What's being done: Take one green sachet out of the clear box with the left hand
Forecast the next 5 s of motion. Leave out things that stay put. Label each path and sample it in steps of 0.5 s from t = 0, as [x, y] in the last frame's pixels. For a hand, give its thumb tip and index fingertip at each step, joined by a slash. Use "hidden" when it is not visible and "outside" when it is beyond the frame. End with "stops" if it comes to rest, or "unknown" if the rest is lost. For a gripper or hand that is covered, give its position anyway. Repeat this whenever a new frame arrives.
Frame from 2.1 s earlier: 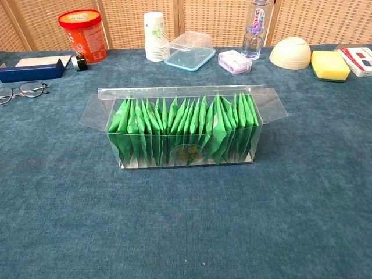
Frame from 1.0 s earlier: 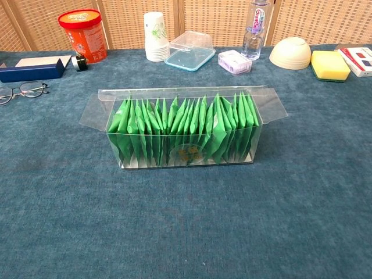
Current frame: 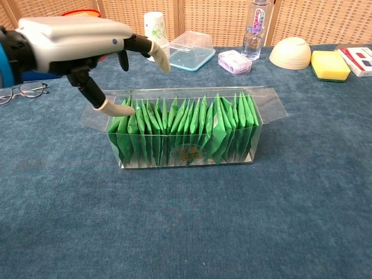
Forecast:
clear plastic box: [184, 127] [184, 124] [183, 115] [183, 110] [179, 106] [178, 108] [178, 111] stops
left robot hand: [134, 112]/[168, 71] [159, 96]/[173, 78] [161, 70]/[164, 73] [158, 62]/[160, 75] [147, 62]/[147, 74] [144, 73]/[151, 60] [139, 72]/[151, 30] [139, 64]/[156, 23] [142, 80]/[167, 59] [156, 103]/[181, 85] [171, 109]/[194, 92]

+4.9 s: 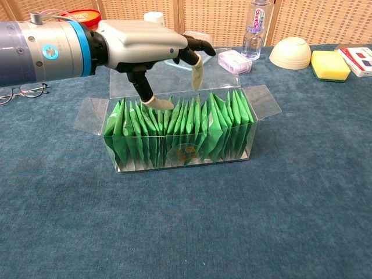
green sachet: [177, 131] [174, 131] [174, 131] [174, 131] [171, 131] [171, 131] [174, 131] [173, 131] [172, 128] [177, 110] [184, 73]
left robot hand: [173, 107]/[196, 90] [164, 116]/[185, 102] [164, 117]/[186, 103] [167, 117]/[186, 106] [169, 115]/[178, 107] [169, 113]/[176, 105] [171, 113]/[183, 105] [171, 113]/[180, 106] [169, 108]/[171, 104] [171, 90]/[173, 86] [172, 51]/[175, 47]

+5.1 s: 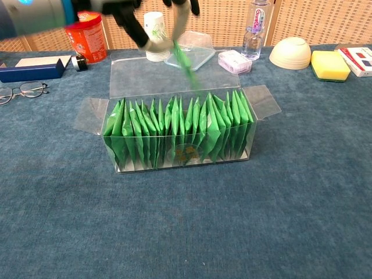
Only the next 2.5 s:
green sachet: [185, 65] [128, 24] [77, 43] [77, 84] [77, 123] [77, 123]
left robot hand: [172, 44]/[176, 40] [103, 2]/[105, 0] [52, 19]/[58, 14] [41, 43]/[56, 31] [8, 50]/[34, 23] outside

